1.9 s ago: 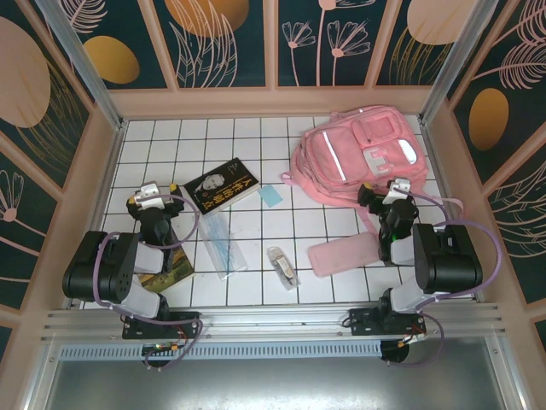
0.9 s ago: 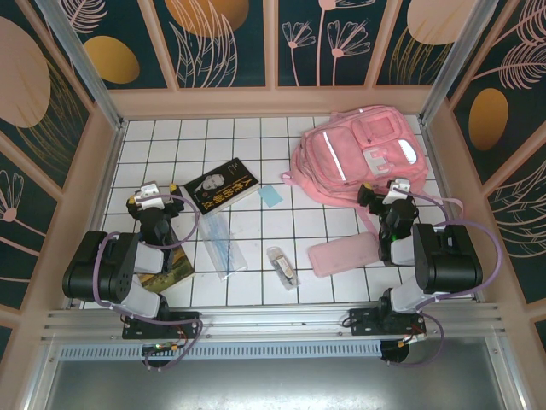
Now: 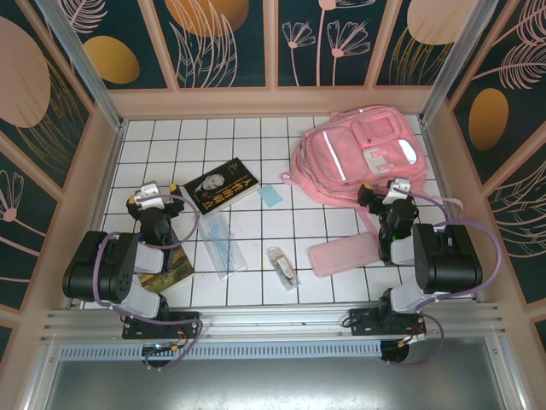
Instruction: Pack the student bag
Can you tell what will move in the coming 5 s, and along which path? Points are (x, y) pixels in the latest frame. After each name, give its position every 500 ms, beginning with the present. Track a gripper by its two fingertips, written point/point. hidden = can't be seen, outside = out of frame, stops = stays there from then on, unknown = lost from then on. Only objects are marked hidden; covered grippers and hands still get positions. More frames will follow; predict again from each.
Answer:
pink backpack: (359, 158) (359, 158) (359, 158) (359, 158) (360, 156) (358, 152) (348, 151) (334, 151) (320, 151) (312, 146) (306, 142)
robot's left gripper: (139, 194)/(169, 186) (138, 162)/(167, 151) (222, 171)/(244, 161) (284, 178)/(303, 166) (303, 171)/(304, 171) (307, 155)/(309, 154) (297, 162)/(299, 160) (278, 156)/(279, 154) (249, 163)/(270, 153) (287, 173)/(301, 173) (320, 174)/(330, 175)
robot's right gripper: (368, 183)/(397, 187) (377, 158)/(403, 170) (391, 175)/(407, 197) (389, 175)/(402, 197) (382, 177)/(396, 198) (371, 191)/(382, 213) (375, 177)/(380, 194) (364, 173)/(365, 174) (346, 173)/(346, 174) (337, 158)/(337, 159) (335, 158)/(335, 158)

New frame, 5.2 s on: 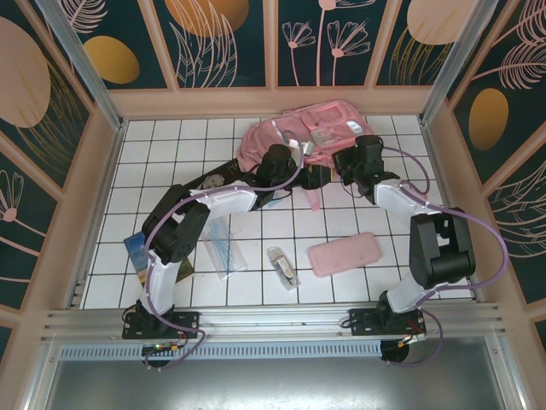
pink backpack: (305, 142) (305, 142) (306, 141) (308, 139) (309, 140) (309, 141) (311, 143) (317, 146) (321, 147) (329, 150) (334, 154)
robot's left gripper: (323, 171)/(332, 173) (319, 174)/(328, 176) (315, 173)/(325, 175) (319, 169)/(326, 170) (323, 167)/(327, 168) (318, 174)/(319, 174) (308, 179)/(309, 179) (287, 184)/(288, 184) (275, 191)/(276, 191) (305, 192)/(306, 192) (322, 196)/(323, 196)
robot's right gripper: (334, 157)/(334, 158) (335, 158)/(335, 159) (334, 157)/(334, 157) (336, 153)/(336, 154) (338, 152)/(338, 153) (337, 157)/(337, 158) (343, 158)/(343, 158) (348, 160)/(348, 161) (349, 157)/(350, 159) (357, 162)/(373, 185) (338, 182)/(347, 206)

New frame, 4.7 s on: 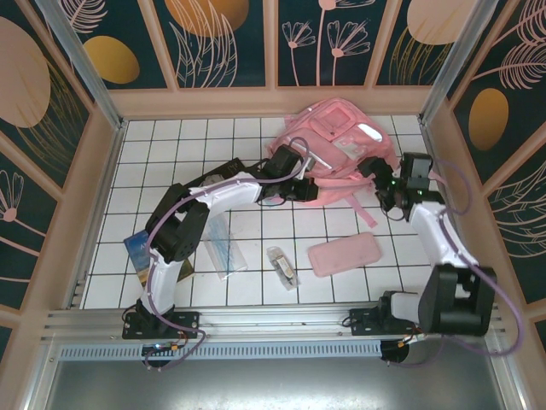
pink backpack: (333, 152) (334, 155) (337, 154) (332, 153) (327, 154) (325, 157) (322, 161) (322, 163) (324, 163) (320, 161) (320, 159)
robot's left gripper: (316, 194)/(316, 194) (325, 200)/(325, 200) (300, 197)/(300, 198) (281, 190)/(282, 190) (316, 207)/(316, 207) (321, 214)/(321, 215) (316, 218)/(317, 218) (284, 215)/(285, 216) (293, 213)/(302, 214) (312, 211)/(323, 214) (310, 214)/(311, 214)
robot's right gripper: (361, 168)/(375, 192) (331, 180)/(335, 200) (331, 188)/(332, 189) (340, 179)/(341, 180) (365, 158)/(372, 169) (375, 166)/(387, 184) (349, 195)/(354, 205) (363, 196)/(363, 196) (359, 195)/(359, 195) (349, 191)/(349, 191) (348, 189)/(348, 189)

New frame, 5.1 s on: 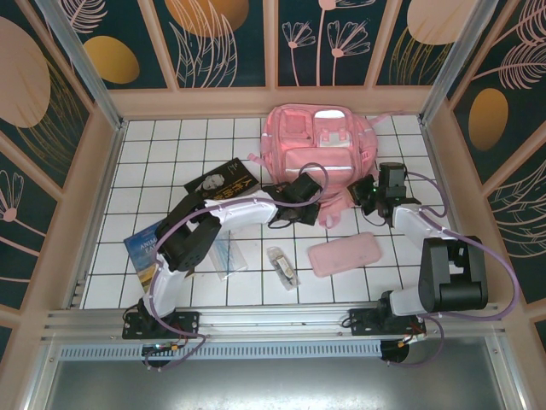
black book with yellow title: (222, 186) (222, 186) (222, 186) (222, 186) (222, 186) (222, 186) (222, 186) (222, 186) (223, 186) (228, 183) (232, 181)
robot's left gripper: (310, 214)/(311, 214) (277, 208)/(277, 209) (312, 213)/(312, 213) (332, 201)/(333, 201) (320, 210)/(320, 210) (280, 183)/(281, 183) (245, 168)/(272, 163) (189, 178)/(215, 166) (189, 196)/(209, 182) (196, 193)/(214, 181) (199, 192)/(216, 179)
robot's right gripper: (349, 189)/(349, 189) (357, 189)/(357, 189) (368, 155)/(380, 176) (355, 177)/(366, 201) (349, 200)/(349, 200) (354, 193)/(354, 193) (341, 172)/(352, 192) (289, 162)/(303, 168) (244, 161)/(258, 161) (239, 167)/(253, 167) (241, 167)/(257, 166)

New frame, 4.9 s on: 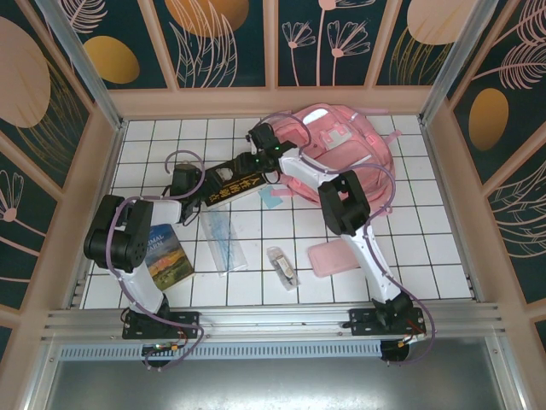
black book with yellow title: (232, 181) (233, 181) (235, 180) (234, 180) (234, 180) (233, 181) (233, 181) (234, 177) (238, 166) (250, 144) (257, 154)
robot's left gripper: (199, 192)/(216, 179) (199, 192)/(214, 181) (201, 192)/(210, 186) (202, 193)/(209, 188) (202, 193)/(209, 188) (202, 193)/(209, 188) (202, 193)/(209, 188) (199, 193)/(216, 180) (186, 159)/(207, 146) (201, 119)/(222, 119) (228, 136)/(241, 140)
robot's right gripper: (240, 167)/(256, 166) (244, 168)/(261, 166) (251, 161)/(268, 160) (248, 170)/(264, 169) (245, 172)/(260, 171) (244, 162)/(256, 164) (251, 165)/(258, 168) (254, 168)/(255, 168) (251, 143)/(252, 143) (263, 118)/(263, 118) (271, 128)/(271, 128)

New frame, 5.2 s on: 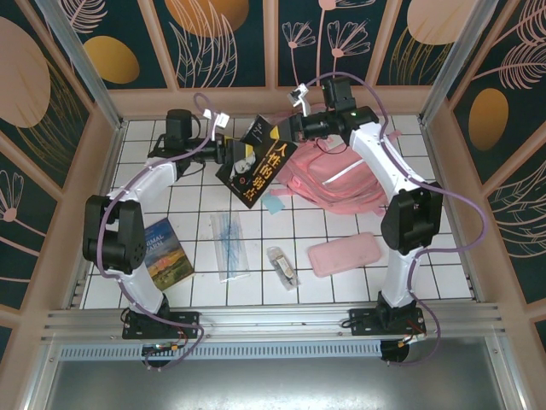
black book with yellow title: (257, 161) (258, 164) (249, 163) (249, 136) (249, 137) (249, 136) (325, 120) (415, 143) (419, 145) (422, 148) (431, 149)
robot's left gripper: (243, 145)/(251, 148) (251, 153)/(252, 154) (236, 158)/(238, 156) (235, 132)/(235, 130) (238, 140)/(238, 138) (236, 143)/(235, 137) (265, 146)/(276, 137) (328, 163)/(344, 171) (331, 181)/(344, 194) (335, 185)/(336, 186) (324, 151)/(325, 151)
robot's right gripper: (273, 135)/(273, 135) (277, 137)/(278, 138) (292, 150)/(312, 162) (258, 161)/(265, 179) (258, 154)/(258, 171) (260, 158)/(260, 160) (325, 141)/(326, 143) (407, 161)/(408, 163) (408, 172)/(409, 174) (410, 170)/(412, 172) (423, 168)/(424, 171)

